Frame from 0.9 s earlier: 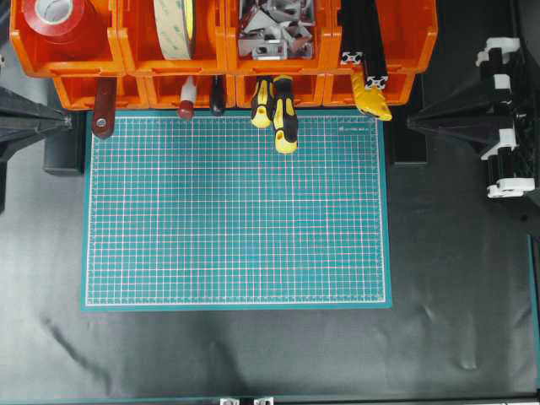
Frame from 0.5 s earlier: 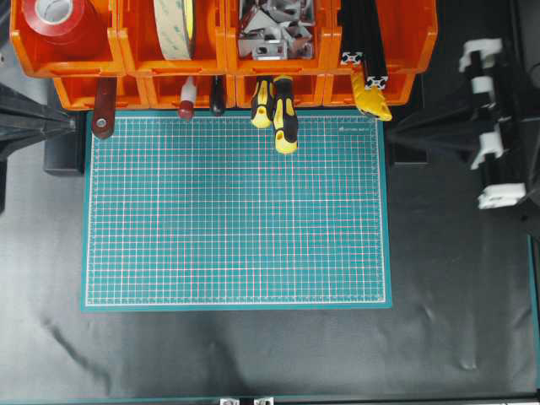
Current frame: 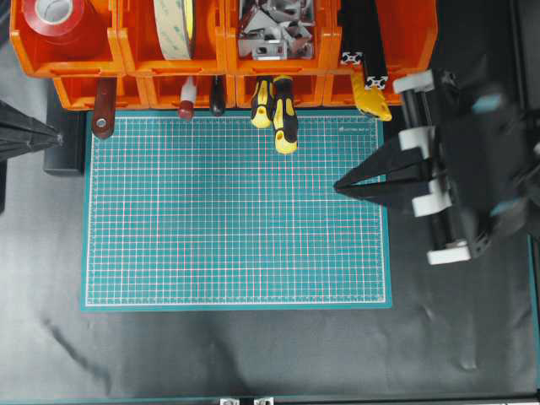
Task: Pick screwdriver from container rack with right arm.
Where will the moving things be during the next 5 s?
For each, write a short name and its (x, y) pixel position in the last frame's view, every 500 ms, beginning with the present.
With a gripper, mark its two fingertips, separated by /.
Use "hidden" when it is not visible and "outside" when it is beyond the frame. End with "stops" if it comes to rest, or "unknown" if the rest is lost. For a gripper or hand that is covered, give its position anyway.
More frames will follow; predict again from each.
long yellow-black screwdriver: (283, 86) (283, 86) (283, 86) (283, 86) (283, 86) (283, 86) (283, 86) (284, 84) (287, 82) (305, 91) (323, 141)
robot's right gripper: (340, 196)/(337, 183) (317, 190)/(318, 179) (306, 214)/(307, 203) (289, 215)/(285, 173) (276, 177)/(273, 135) (271, 167)/(266, 126) (277, 158)/(274, 120) (272, 155)/(273, 128) (279, 146)/(282, 120) (292, 158)/(296, 134) (323, 216)/(326, 194)

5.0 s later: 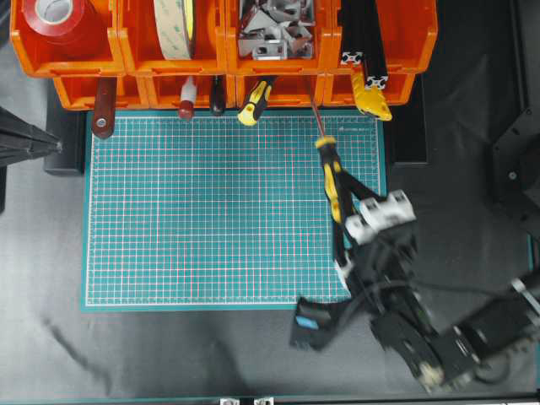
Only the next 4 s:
long yellow-black screwdriver: (323, 142) (301, 221) (279, 277) (258, 244) (236, 211) (223, 216) (242, 192) (247, 186) (247, 186)
robot's left gripper: (63, 140)/(61, 147) (61, 139)/(60, 147) (46, 134)/(45, 142) (44, 134)/(43, 141) (38, 123)/(37, 131) (36, 123)/(35, 131) (36, 123)/(35, 131) (37, 124)/(35, 131) (39, 128)/(38, 136)
robot's right gripper: (323, 217)/(326, 195) (339, 307)/(336, 292) (311, 332)/(300, 322) (276, 269)/(267, 251) (258, 267)/(252, 243) (264, 273)/(258, 247) (268, 282)/(258, 236) (269, 278)/(260, 231) (284, 284)/(288, 218)

